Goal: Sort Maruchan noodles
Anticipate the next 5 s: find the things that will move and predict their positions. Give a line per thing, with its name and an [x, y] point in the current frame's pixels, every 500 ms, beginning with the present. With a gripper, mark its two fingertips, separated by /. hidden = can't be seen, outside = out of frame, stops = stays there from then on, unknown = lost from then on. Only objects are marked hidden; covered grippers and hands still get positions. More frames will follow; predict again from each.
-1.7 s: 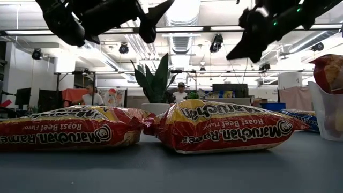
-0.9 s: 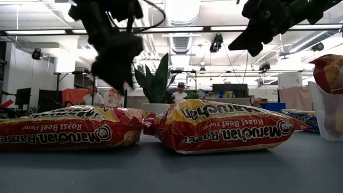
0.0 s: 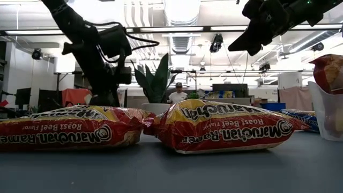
robot's left gripper: [118, 106]/[116, 115] [116, 112]/[116, 120] [117, 117]/[117, 117] [123, 115]/[123, 115] [148, 84]/[148, 84] [146, 87]/[146, 87] [132, 94]/[132, 94] [131, 100]/[131, 100] [123, 108]/[123, 108] [122, 124]/[122, 124] [122, 130]/[122, 130]
robot's right gripper: [228, 49]/[228, 49] [229, 50]/[229, 51] [229, 52]/[229, 52] [230, 56]/[230, 56] [224, 59]/[224, 59] [208, 66]/[208, 66] [192, 68]/[192, 68] [182, 73]/[186, 81] [164, 94]/[175, 106] [157, 103]/[169, 116] [153, 99]/[165, 113]

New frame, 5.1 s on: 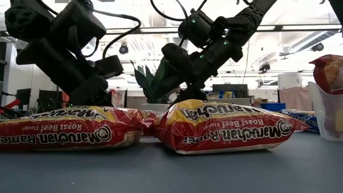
orange Maruchan ramen packet: [144, 122] [149, 119] [152, 116] [156, 105] [160, 88] [172, 54] [179, 34] [180, 26] [177, 18] [172, 11] [168, 3]
robot's left gripper: [122, 131]/[122, 131] [123, 130]/[123, 130] [125, 128]/[125, 128] [126, 119]/[126, 119] [132, 71]/[132, 71] [141, 21]/[140, 14] [151, 30]/[152, 4] [162, 41]/[164, 15] [162, 46]/[159, 21] [146, 32]/[135, 7] [149, 24]/outside
robot's right gripper: [153, 99]/[165, 113] [144, 111]/[155, 127] [139, 105]/[145, 120] [140, 98]/[143, 107] [157, 82]/[159, 82] [179, 48]/[175, 39] [188, 45]/[180, 35] [184, 33]/[176, 23] [186, 26]/[178, 15] [183, 10]/outside outside

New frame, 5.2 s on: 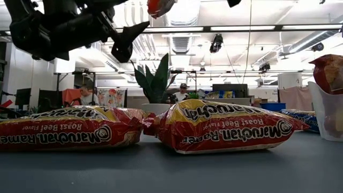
orange Maruchan ramen packet: [166, 0] [164, 0] [161, 0] [160, 0] [161, 0] [161, 0] [160, 0] [162, 4] [168, 6] [162, 10] [118, 3]
robot's left gripper: [148, 21]/outside [151, 3]/outside outside outside outside outside outside [155, 13]/[153, 4] [162, 10]/[161, 1] [163, 17]/[162, 8] outside

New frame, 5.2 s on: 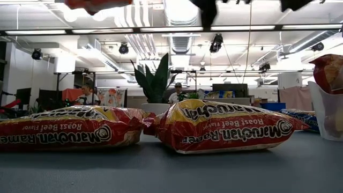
orange Maruchan ramen packet: [98, 0] hidden [0, 0] [16, 0] [24, 0] [28, 0] [33, 0] [34, 0] [31, 0] [29, 0] hidden

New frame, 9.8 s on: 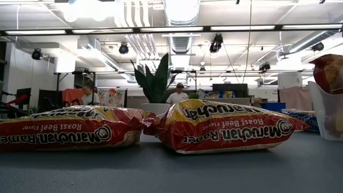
robot's left gripper: outside outside outside outside outside outside outside outside outside outside [72, 107]/[72, 107]
robot's right gripper: outside outside outside outside outside outside outside outside outside outside [171, 38]/[173, 43]

